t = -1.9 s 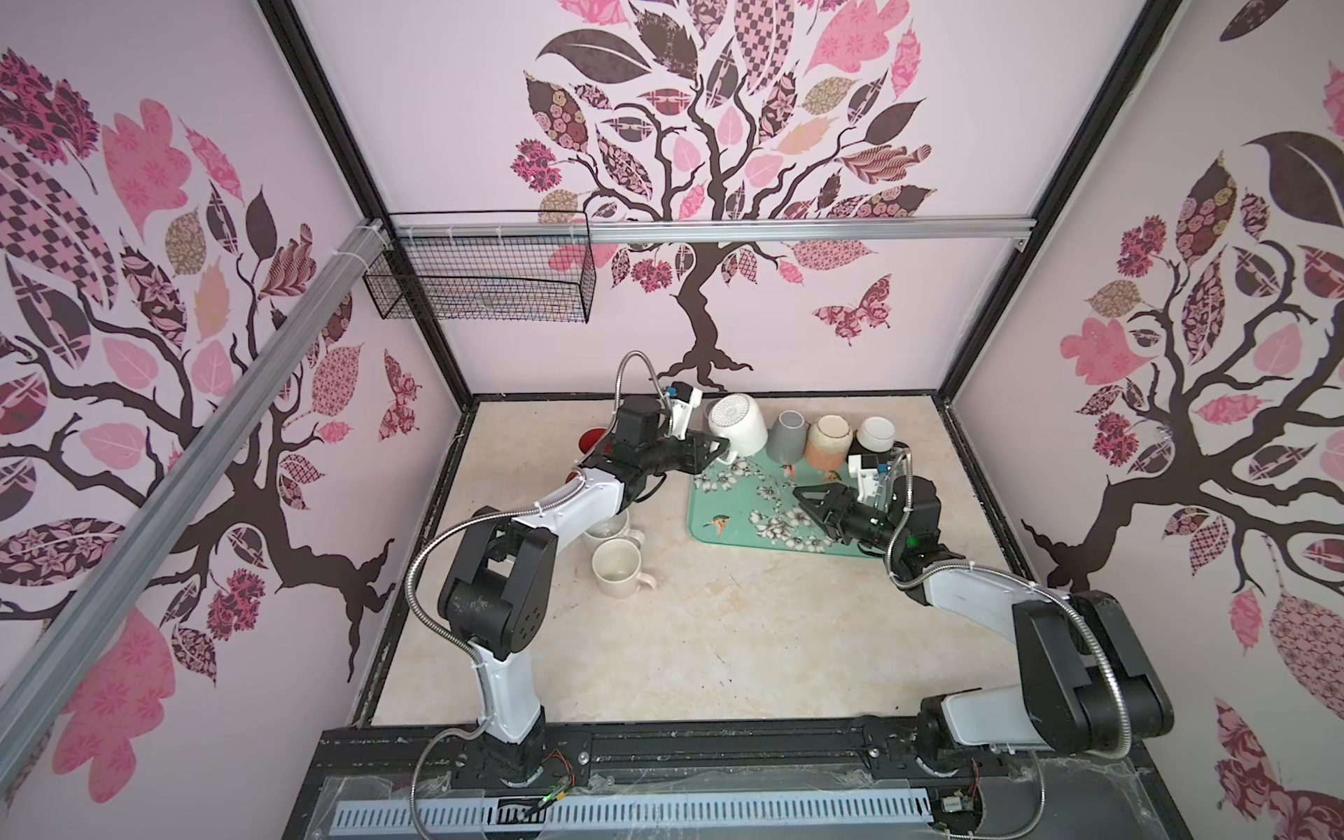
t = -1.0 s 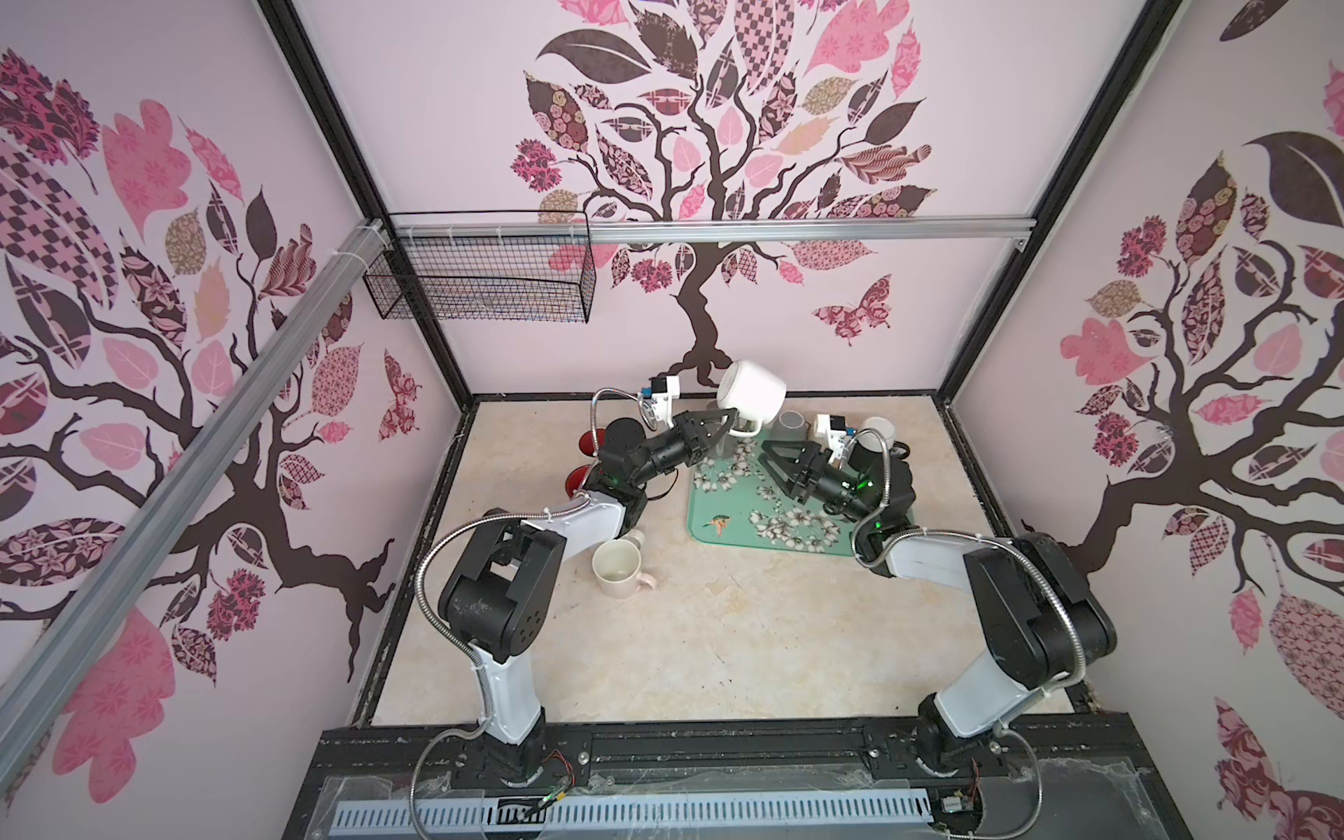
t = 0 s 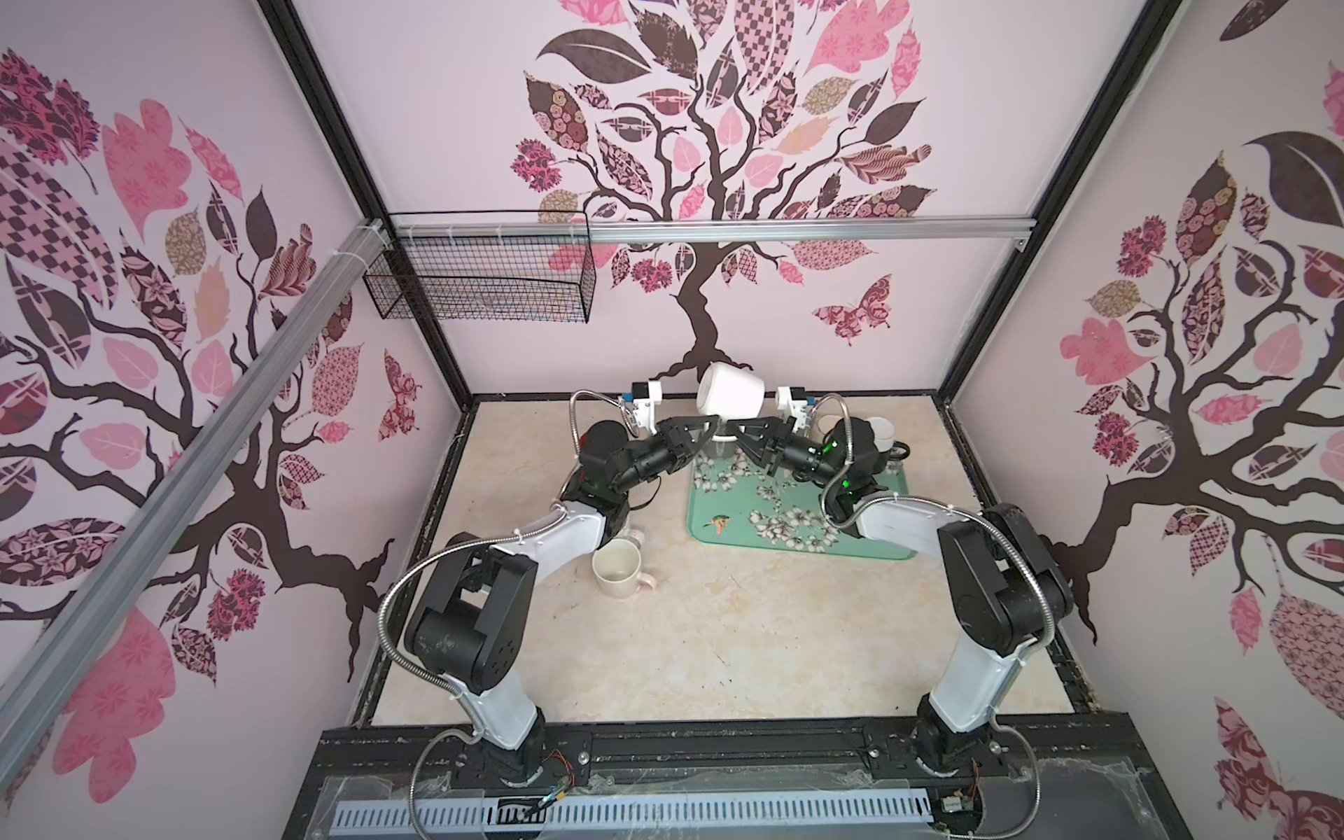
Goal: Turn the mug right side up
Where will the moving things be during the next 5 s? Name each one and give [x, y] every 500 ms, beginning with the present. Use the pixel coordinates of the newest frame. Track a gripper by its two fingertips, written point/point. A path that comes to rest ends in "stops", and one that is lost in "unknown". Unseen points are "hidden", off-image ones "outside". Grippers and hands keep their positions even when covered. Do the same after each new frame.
white mug: [729, 395] [718, 384] [677, 407] [650, 424] [640, 431] [632, 433] hidden hidden hidden hidden [632, 433]
large grey mug: [722, 428] [722, 428] [722, 428] [722, 428] [722, 428] hidden [722, 428] [722, 428] [720, 435] [717, 451] [716, 480]
small blue-grey mug: hidden hidden hidden [787, 437] [787, 437] [787, 437] [787, 437] [787, 438] [793, 455] [798, 466] [800, 466]
robot's left gripper: [717, 424]/[720, 420] [637, 449]/[653, 440] [605, 491]/[628, 485] [599, 500]/[624, 498] [584, 506]/[612, 506] [580, 493]/[609, 494] [639, 446]/[666, 450] [667, 432]/[691, 434] [669, 438]/[692, 440] [663, 435]/[687, 437] [671, 464]/[699, 467]
robot's right gripper: [732, 424]/[731, 428] [716, 408]/[720, 410] [664, 434]/[671, 433] [660, 448]/[666, 446] [644, 447]/[655, 443] [644, 451]/[663, 444] [726, 384]/[747, 383] [732, 379]/[746, 379] [732, 407]/[742, 407] [734, 440]/[743, 440] [732, 465]/[743, 463]

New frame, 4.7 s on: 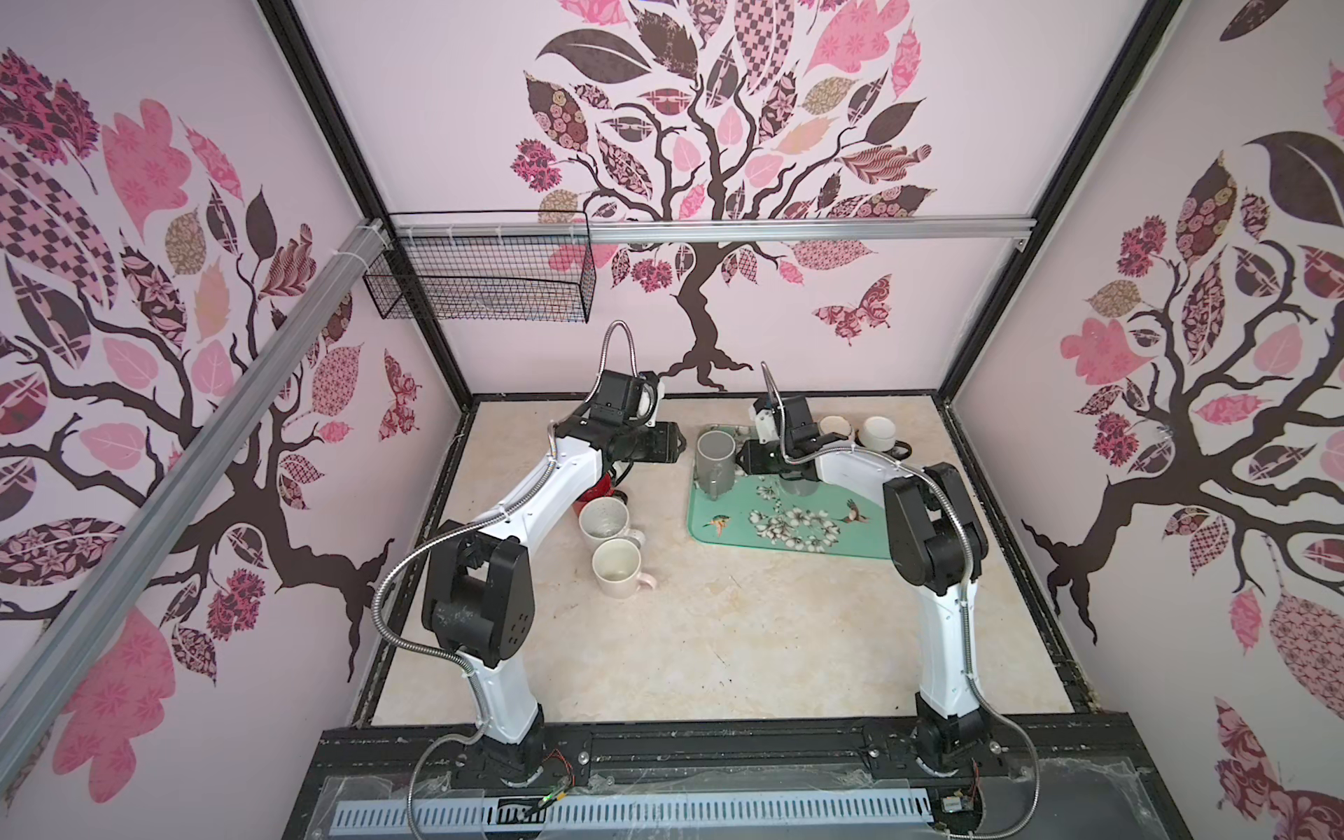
large grey mug: [716, 460] [716, 493] [714, 491] [714, 491] [713, 463] [712, 434] [714, 410] [727, 400] [740, 390] [736, 397] [733, 416]
robot's left gripper: [660, 443]/[684, 444] [679, 480]/[707, 488] [671, 497]/[695, 509] [683, 511]/[701, 520] [697, 505]/[701, 507] [699, 495]/[704, 497] [709, 425]/[714, 424] [726, 406]/[729, 406] [745, 419]/[748, 418] [731, 431]/[740, 431] [665, 451]/[685, 455]
robot's right gripper: [733, 456]/[742, 455] [746, 460]/[758, 459] [765, 483]/[777, 484] [768, 494]/[781, 495] [767, 496]/[780, 497] [785, 501]/[800, 508] [774, 471]/[780, 477] [763, 431]/[760, 435] [753, 424]/[751, 426] [747, 430]/[746, 431] [741, 437]/[744, 439]

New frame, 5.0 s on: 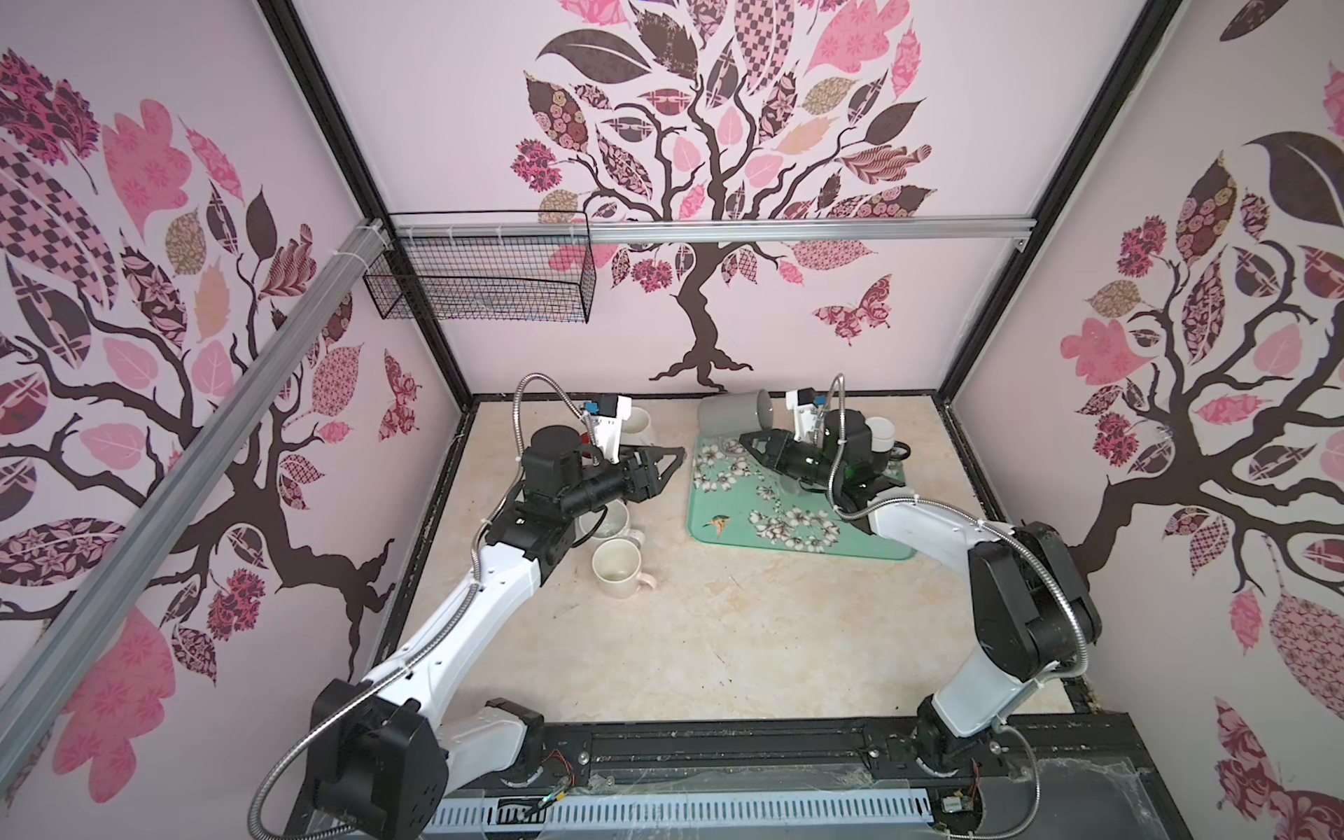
large grey mug: [733, 416] [680, 454] [657, 464] [645, 458] [641, 454] [641, 454] hidden hidden hidden [641, 454] hidden
small blue-grey mug: [800, 466] [800, 466] [800, 466] [800, 466] [800, 466] [800, 466] [800, 466] [798, 466] [792, 465] [785, 466] [771, 472]
robot's left gripper: [665, 451]/[685, 455] [613, 472]/[642, 480] [588, 474]/[621, 484] [580, 477]/[614, 489] [579, 482]/[614, 493] [598, 483]/[633, 497] [679, 486]/[704, 501] [698, 500]/[722, 514] [712, 485]/[736, 498] [714, 482]/[738, 494] [691, 463]/[711, 476]
robot's right gripper: [741, 437]/[744, 439] [692, 468]/[697, 466] [670, 478]/[674, 475] [657, 470]/[662, 467] [652, 445]/[664, 436] [686, 472]/[704, 462] [821, 425]/[841, 429] [788, 433]/[807, 438] [777, 439]/[796, 444] [796, 436]/[814, 444] [761, 427]/[773, 433]

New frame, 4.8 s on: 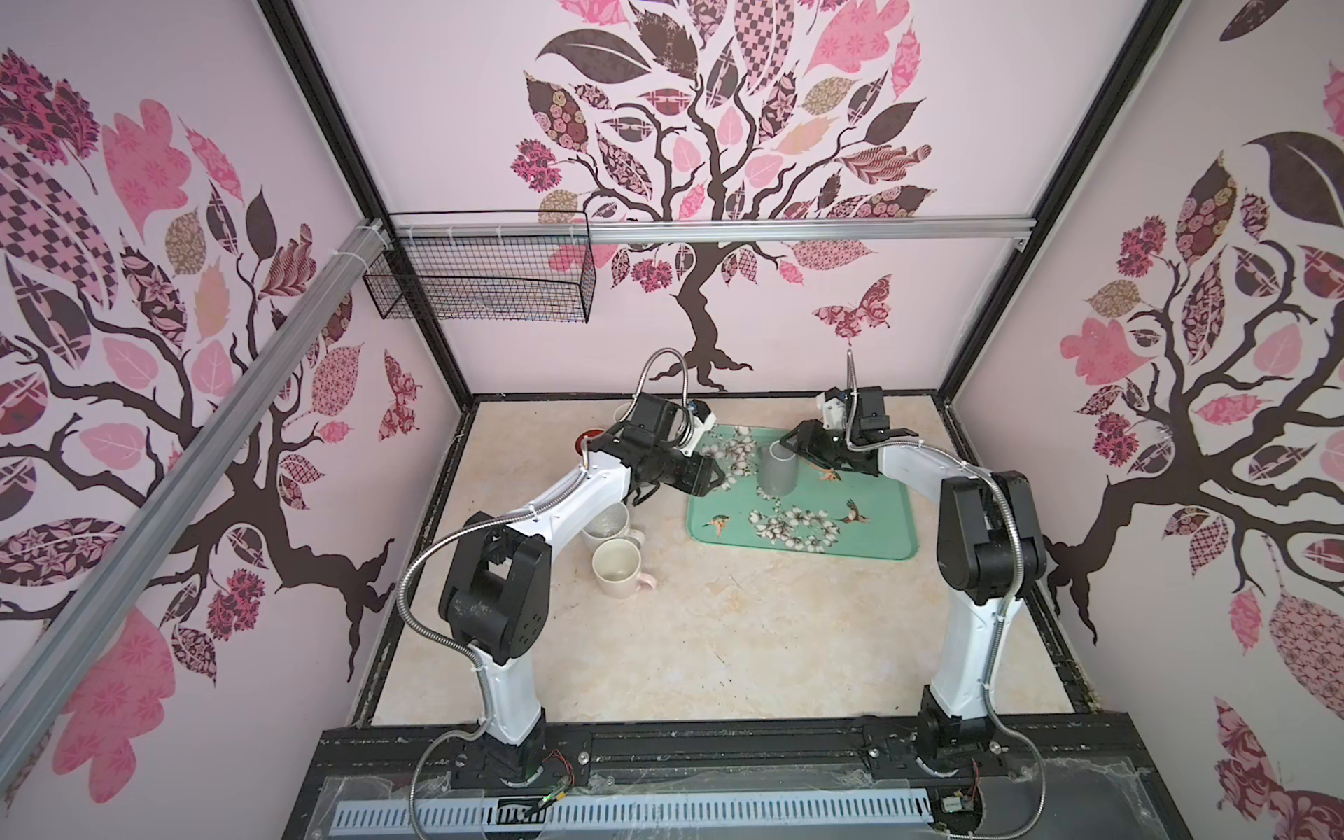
small blue-grey mug: [777, 468] [763, 478] [748, 487] [747, 489] [758, 489] [769, 493] [766, 493] [766, 493] [783, 512] stops
robot's left gripper: [700, 469]/[723, 479] [697, 472]/[714, 491] [709, 481]/[721, 497] [715, 490]/[722, 500] [745, 491]/[754, 500] [746, 491]/[759, 511] [732, 475]/[738, 506] [745, 467]/[747, 499] [756, 506]/[758, 523] [759, 501]/[762, 512] [762, 509]/[763, 513]
robot's right gripper: [780, 439]/[794, 445] [735, 437]/[746, 442] [735, 451]/[750, 455] [769, 442]/[778, 445] [738, 453]/[746, 454] [759, 455]/[773, 458] [804, 453]/[820, 458] [802, 480]/[817, 485] [795, 482]/[809, 487] [796, 493]/[809, 497] [802, 500]/[817, 507]

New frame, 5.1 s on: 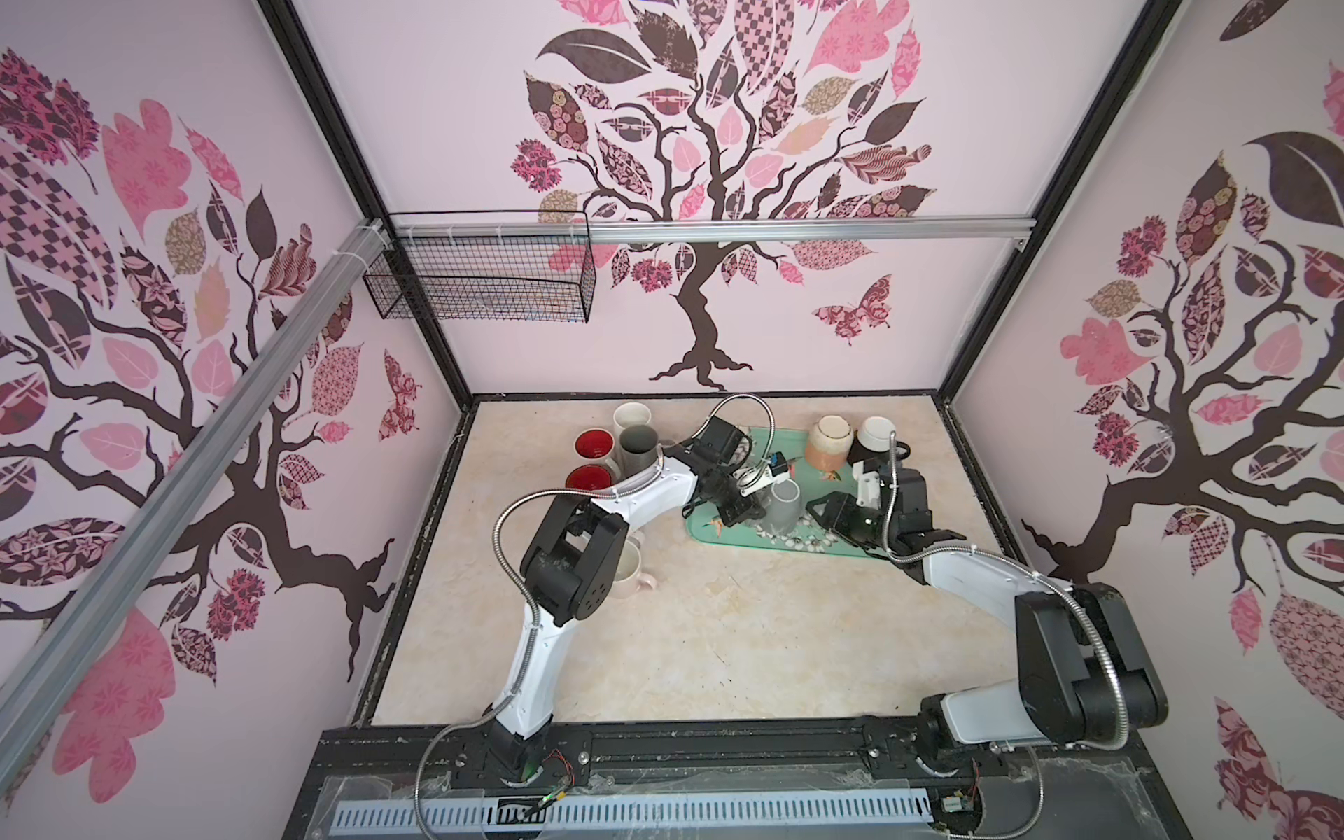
small blue-grey mug: [781, 504] [739, 451] [743, 432] [771, 462] [797, 488] [790, 483] [772, 472] [757, 470] [748, 468] stops
robot's left gripper: [759, 508]/[760, 512] [732, 464]/[735, 465] [752, 443]/[754, 443] [767, 467]/[768, 467] [808, 498]/[809, 498] [790, 491]/[791, 491] [769, 488]/[772, 489] [748, 486]/[758, 488] [723, 466]/[738, 468] [714, 487]/[719, 487] [715, 480]/[724, 480]
robot's right gripper: [807, 504]/[822, 512] [798, 499]/[807, 510] [788, 488]/[790, 500] [793, 477]/[800, 490] [840, 458]/[853, 472] [817, 469]/[829, 482] [798, 466]/[811, 477] [785, 460]/[798, 470] [763, 477]/[775, 485] [782, 470]/[785, 473] [773, 461]/[775, 462]

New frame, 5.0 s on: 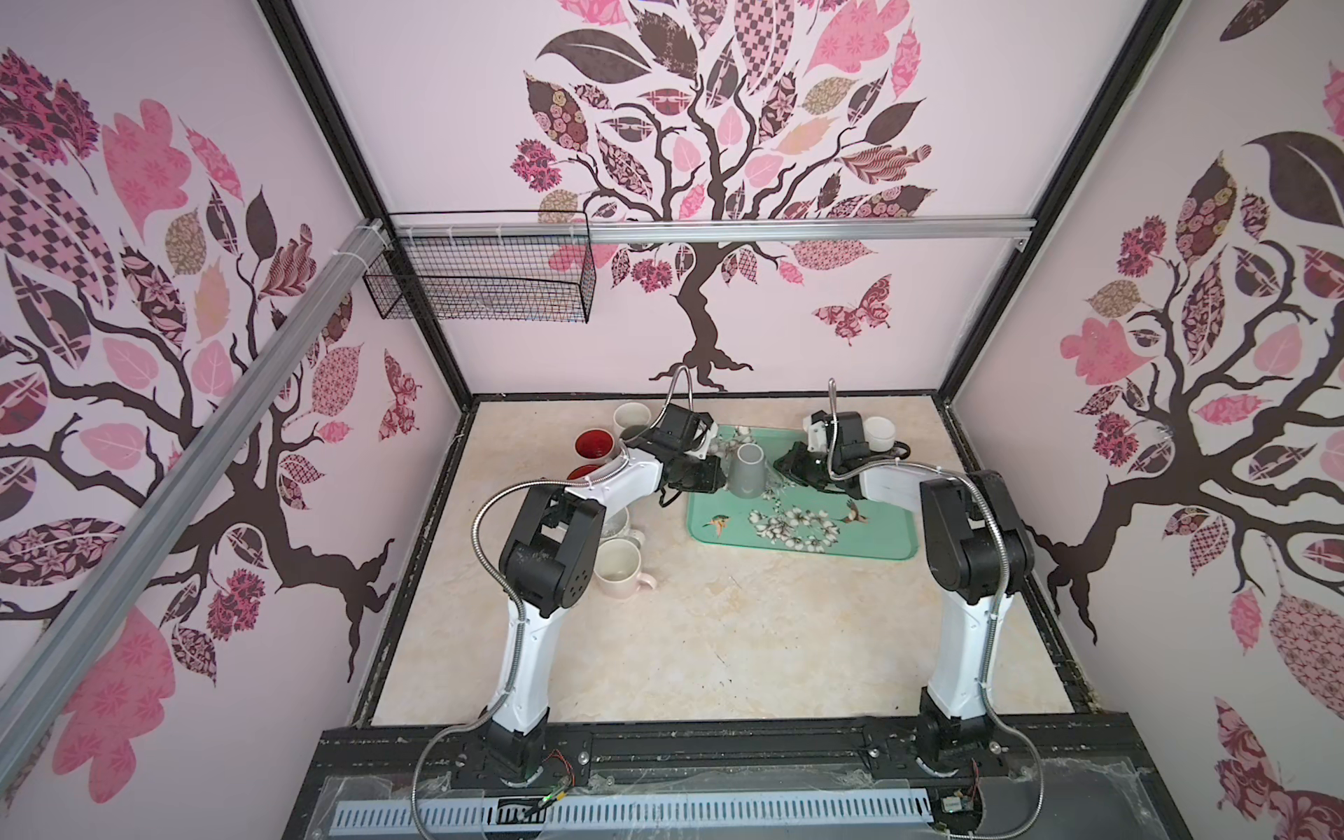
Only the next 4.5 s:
small blue-grey mug: [746, 468] [737, 468] [737, 468] [738, 469] [739, 470] [736, 469] [733, 468] [729, 458] [730, 442] [729, 420]
robot's left gripper: [715, 480]/[724, 480] [705, 482]/[719, 483] [704, 473]/[724, 477] [717, 482]/[740, 486] [722, 476]/[737, 478] [717, 476]/[727, 477] [718, 474]/[723, 475] [715, 478]/[720, 478] [727, 466]/[732, 466] [739, 428]/[742, 426]
robot's right gripper: [773, 461]/[775, 462] [746, 491]/[749, 492] [739, 493]/[741, 494] [756, 500]/[758, 501] [756, 499]/[758, 500] [756, 499]/[758, 500] [756, 500]/[759, 502] [779, 496]/[783, 500] [775, 479]/[779, 487] [777, 456]/[776, 467]

